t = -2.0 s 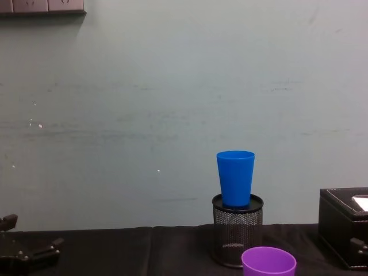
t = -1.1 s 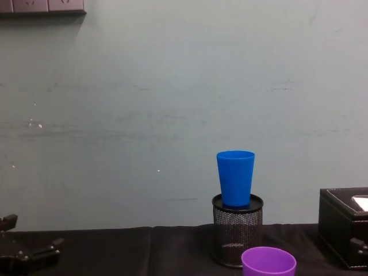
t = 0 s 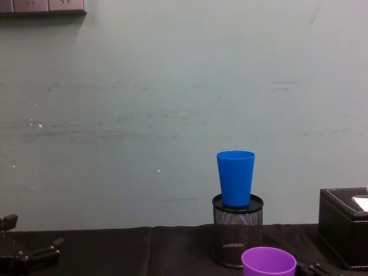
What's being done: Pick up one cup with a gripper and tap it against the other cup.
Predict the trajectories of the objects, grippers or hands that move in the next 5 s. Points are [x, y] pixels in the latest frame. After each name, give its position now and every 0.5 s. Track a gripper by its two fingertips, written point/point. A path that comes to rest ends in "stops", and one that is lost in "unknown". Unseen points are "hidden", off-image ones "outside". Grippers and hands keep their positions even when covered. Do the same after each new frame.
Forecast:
purple plastic cup: [269, 275] [268, 270] [269, 261] [275, 239] [279, 226] stops
right gripper: [244, 275]/[290, 265] [242, 266]/[284, 252] [241, 254]/[280, 238] [246, 230]/[283, 215] [249, 215]/[285, 202] stops

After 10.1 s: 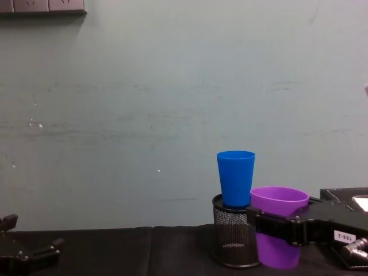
purple plastic cup: [279, 226] [279, 226] [279, 226] [279, 226] [279, 226] [279, 226] [278, 221] [254, 204] [242, 196] [241, 191] [241, 190]
right gripper: [248, 215]/[285, 202] [248, 215]/[285, 202] [248, 215]/[285, 202] [248, 215]/[285, 202] [248, 215]/[285, 202] [248, 215]/[285, 202] [248, 211]/[283, 198] [227, 194]/[258, 185] [217, 185]/[246, 178] [217, 180]/[245, 174] [217, 180]/[246, 173]

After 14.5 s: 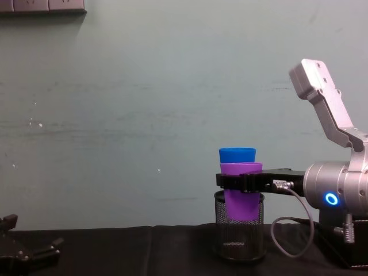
purple plastic cup: [241, 190] [241, 190] [241, 190] [241, 190] [241, 190] [241, 190] [241, 190] [241, 190] [244, 201] [252, 229] [259, 256]
right gripper: [217, 180]/[246, 174] [217, 180]/[246, 174] [217, 180]/[246, 174] [217, 180]/[246, 174] [217, 180]/[246, 174] [217, 180]/[246, 174] [217, 180]/[246, 174] [217, 180]/[246, 174] [220, 192]/[249, 184] [225, 221]/[258, 209] [231, 250]/[268, 235]

